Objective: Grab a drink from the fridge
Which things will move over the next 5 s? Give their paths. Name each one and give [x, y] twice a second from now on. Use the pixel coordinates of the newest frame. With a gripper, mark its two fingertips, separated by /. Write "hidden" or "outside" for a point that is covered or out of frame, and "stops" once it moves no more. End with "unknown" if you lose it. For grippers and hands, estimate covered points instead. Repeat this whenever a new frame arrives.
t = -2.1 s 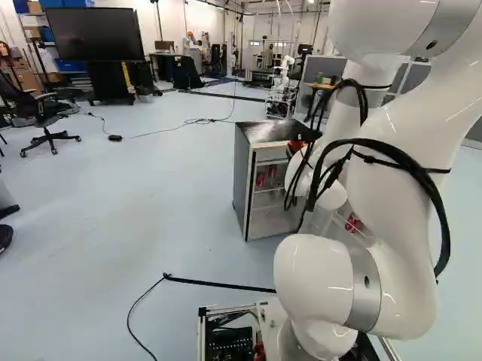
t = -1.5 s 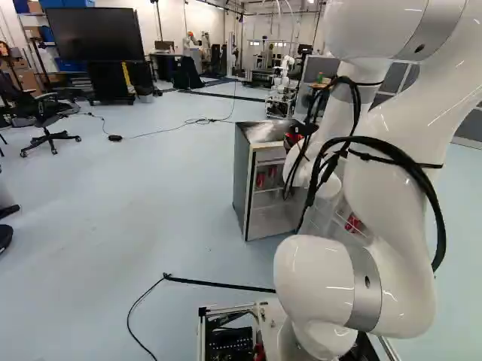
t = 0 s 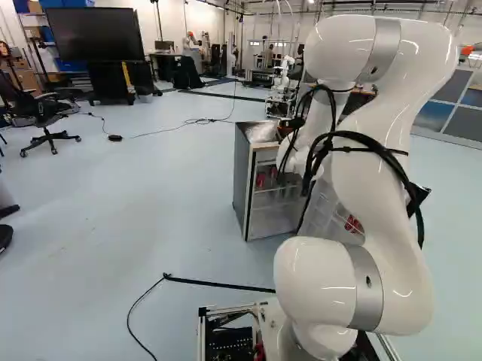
robot's right gripper: [279, 127]/[288, 126] [276, 129]/[285, 128] [274, 128]/[286, 128] [269, 131]/[293, 130] [269, 132]/[295, 131] [276, 129]/[304, 128] [288, 126]/[318, 127] [303, 122]/[335, 124] [317, 117]/[349, 119] [330, 116]/[363, 118] [342, 118]/[376, 122]

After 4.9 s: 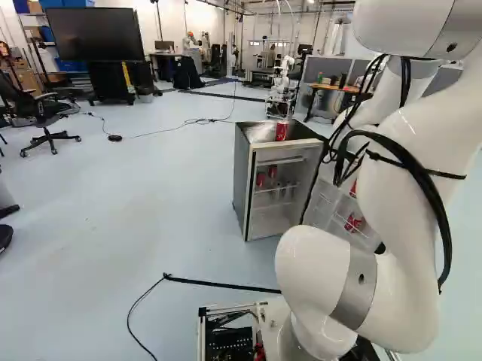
robot's right gripper: [340, 117]/[374, 121] [354, 120]/[389, 126] [366, 126]/[401, 135] [368, 130]/[400, 142] [368, 135]/[397, 149] [364, 142]/[390, 158] [368, 147]/[394, 165] [368, 155]/[395, 172] [362, 164]/[390, 182] stops

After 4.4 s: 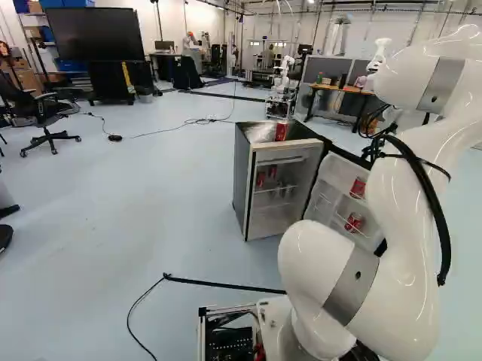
black mini fridge door: [355, 208] [355, 208] [355, 208] [355, 208] [352, 209] [343, 211] [333, 212] [324, 213] [318, 213] [312, 213] [308, 212]
black strap with cord: [215, 284] [215, 284] [215, 284] [215, 284] [215, 284] [215, 284] [213, 284] [206, 284] [199, 285] [193, 287] [189, 288]
robot's right gripper: [362, 165]/[390, 182] [362, 164]/[389, 181] [362, 165]/[389, 182] [361, 168]/[388, 184] [359, 173]/[387, 189] [356, 179]/[387, 194] [353, 185]/[387, 198] [348, 188]/[382, 200] [343, 190]/[378, 201] [339, 191]/[374, 200] [334, 190]/[369, 197]

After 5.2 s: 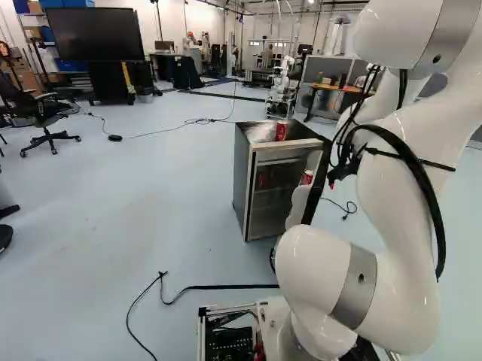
black mini fridge door: [307, 212] [300, 211] [294, 209] [290, 208] [288, 206] [287, 204] [286, 204] [286, 203] stops
black strap with cord: [188, 288] [184, 290] [181, 295] [178, 300] [176, 304] [176, 306] [175, 307] [175, 308] stops
robot's right gripper: [332, 189]/[366, 195] [325, 183]/[358, 186] [316, 175]/[347, 175] [306, 168]/[337, 166] [298, 172]/[329, 169] [285, 169]/[315, 164] [283, 173]/[311, 168] [281, 174]/[310, 170] [279, 170]/[307, 166] [276, 169]/[303, 164] [271, 167]/[298, 162]

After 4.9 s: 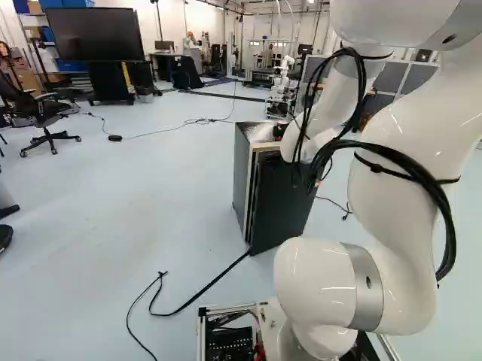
robot's right gripper: [272, 167]/[299, 162] [269, 166]/[295, 160] [266, 165]/[292, 159] [264, 163]/[290, 157] [263, 162]/[288, 156] [261, 161]/[286, 155] [261, 161]/[286, 155] [262, 162]/[287, 156] [264, 164]/[290, 158] [264, 156]/[290, 151] [263, 145]/[289, 140]

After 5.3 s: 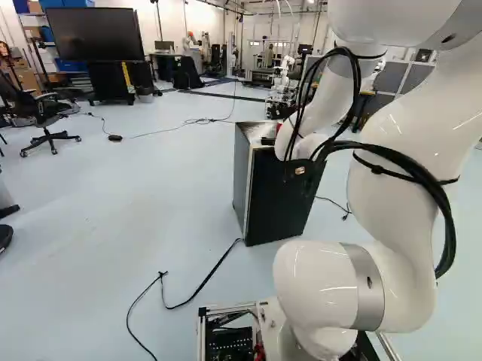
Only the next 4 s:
robot's right gripper: [264, 139]/[291, 135] [267, 133]/[294, 131] [268, 131]/[294, 131] [268, 131]/[293, 132] [268, 130]/[290, 131] [274, 129]/[283, 129] [275, 123]/[284, 123] [276, 116]/[285, 116] [276, 113]/[285, 114]

